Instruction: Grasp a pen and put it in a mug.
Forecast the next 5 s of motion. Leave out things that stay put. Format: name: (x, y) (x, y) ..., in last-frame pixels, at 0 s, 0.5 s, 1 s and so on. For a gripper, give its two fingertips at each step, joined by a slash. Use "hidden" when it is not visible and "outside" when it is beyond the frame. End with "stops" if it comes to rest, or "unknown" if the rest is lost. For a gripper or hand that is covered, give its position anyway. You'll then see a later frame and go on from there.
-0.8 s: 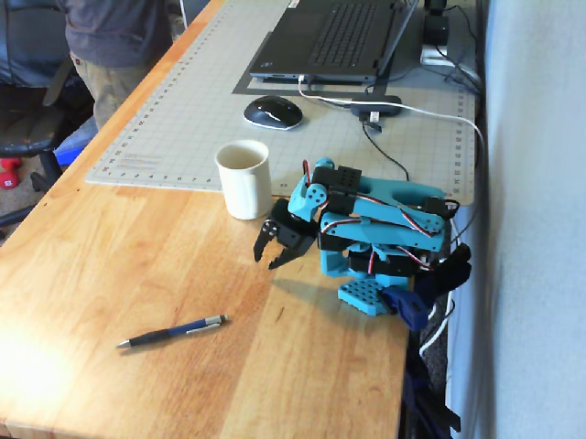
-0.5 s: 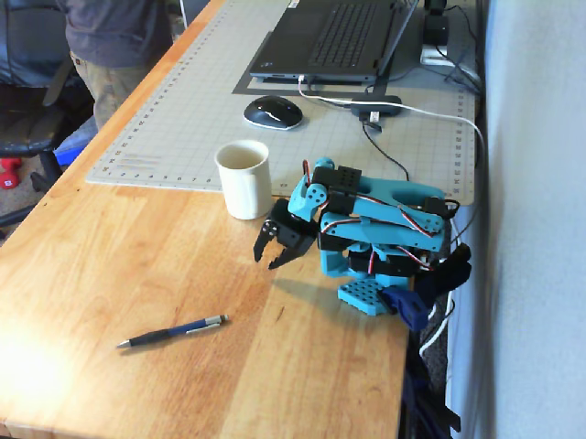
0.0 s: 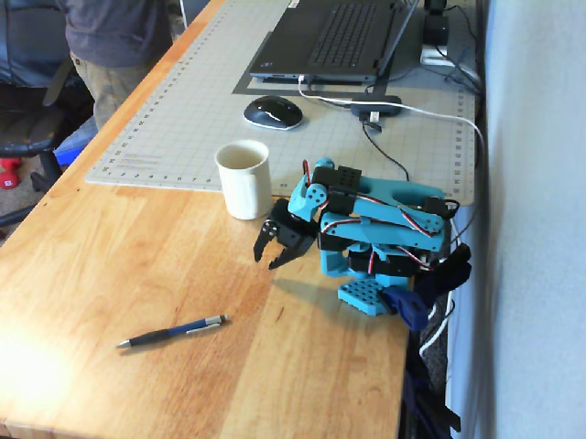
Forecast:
blue and black pen: (172, 332) (172, 332) (172, 332) (172, 332) (172, 332) (172, 333) (172, 333) (169, 333) (164, 330) (139, 303) (114, 239)
gripper: (269, 268)/(260, 263) (269, 268)/(260, 263) (266, 261)/(258, 255) (241, 261)/(219, 244) (202, 304)/(191, 282) (160, 344)/(157, 319) (153, 339)/(153, 315) (156, 343)/(156, 331) (157, 345)/(157, 337) (130, 313)/(130, 306) (74, 256)/(75, 249)

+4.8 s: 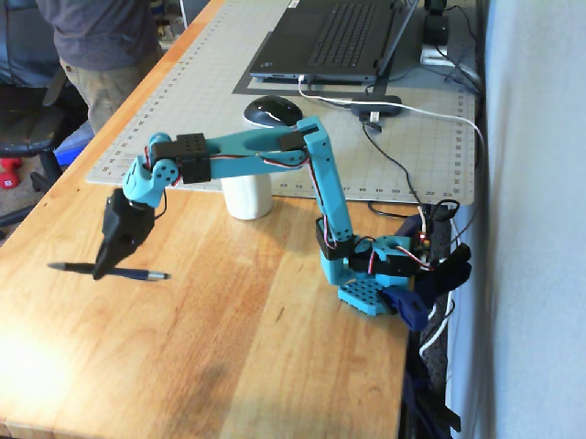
blue and black pen: (109, 271) (123, 192) (150, 139) (199, 123) (240, 119) (250, 156) (255, 157) stops
gripper: (95, 278)/(96, 272) (77, 204)/(80, 198) (149, 106)/(154, 102) (222, 77)/(229, 74) (231, 109)/(238, 106) (220, 111)/(241, 101) (183, 116)/(196, 89) (175, 153)/(169, 125) (222, 209)/(207, 191) (251, 250)/(239, 241) (270, 265)/(266, 263)

